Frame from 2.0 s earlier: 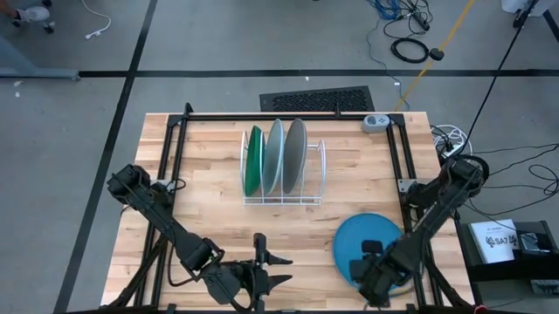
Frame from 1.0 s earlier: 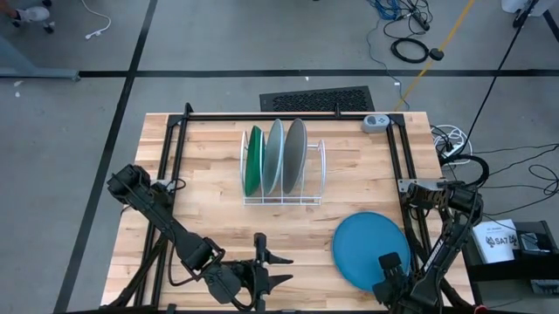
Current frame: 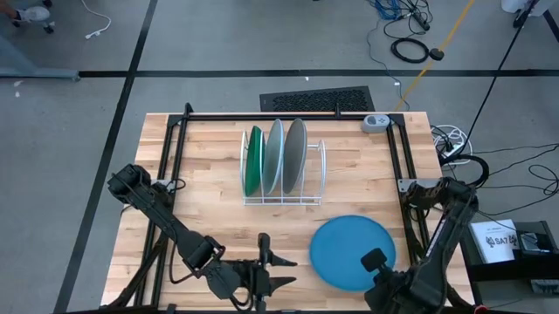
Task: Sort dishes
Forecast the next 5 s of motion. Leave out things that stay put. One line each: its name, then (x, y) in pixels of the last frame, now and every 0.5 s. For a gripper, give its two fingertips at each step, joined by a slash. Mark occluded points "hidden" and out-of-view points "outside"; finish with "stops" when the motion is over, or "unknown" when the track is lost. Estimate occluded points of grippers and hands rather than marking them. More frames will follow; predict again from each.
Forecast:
blue plate: (352, 253) (325, 254) (321, 241) (322, 242) (322, 249) (322, 248) (325, 232) (328, 185) (318, 148) (318, 139) (320, 145)
robot's left gripper: (297, 266)/(296, 279) (301, 275)/(298, 289) (298, 260)/(296, 274) (300, 258)/(297, 271) (304, 265)/(303, 266) (293, 275)/(293, 276) (297, 257)/(297, 258) (315, 208)/(315, 209) (313, 169)/(314, 169) (318, 157)/(318, 157) (321, 164)/(322, 164)
robot's right gripper: (380, 284)/(380, 284) (368, 275)/(368, 275) (362, 265)/(362, 265) (361, 265)/(361, 265) (361, 265)/(361, 265) (362, 269)/(354, 254) (379, 263)/(371, 243) (388, 254)/(380, 234) stops

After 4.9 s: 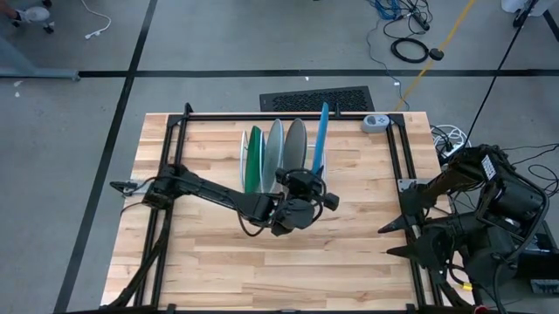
blue plate: (320, 145) (320, 147) (320, 148) (324, 157) (323, 164) stops
robot's left gripper: (321, 163)/(322, 163) (322, 164)/(323, 165) (324, 166)/(325, 167) (330, 172)/(335, 175) (326, 170)/(338, 177) (320, 173)/(332, 183) (286, 237)/(286, 237) (273, 287)/(273, 288) (271, 256)/(271, 256) (227, 236)/(227, 236) (220, 220)/(220, 220)
robot's right gripper: (387, 252)/(379, 233) (387, 252)/(379, 233) (387, 252)/(379, 233) (387, 252)/(380, 233) (387, 252)/(380, 233) (380, 256)/(373, 238) (346, 297)/(344, 293) (321, 311)/(321, 311) (286, 284)/(286, 284) (338, 239)/(338, 239) (345, 222)/(345, 222)

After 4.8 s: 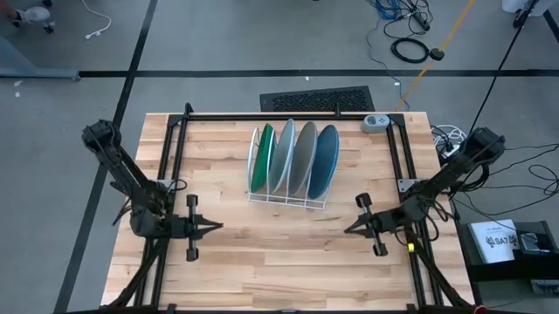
robot's left gripper: (223, 227)/(223, 227) (218, 210)/(218, 210) (209, 205)/(209, 205) (202, 205)/(202, 205) (200, 209)/(200, 209) (215, 206)/(215, 206) (223, 193)/(223, 193) (222, 185)/(222, 185) stops
robot's right gripper: (345, 232)/(345, 232) (343, 224)/(343, 224) (345, 212)/(345, 212) (357, 203)/(357, 203) (357, 199)/(357, 199) (358, 199)/(358, 199) (358, 200)/(358, 200) (358, 201)/(358, 201) (355, 195)/(355, 195) stops

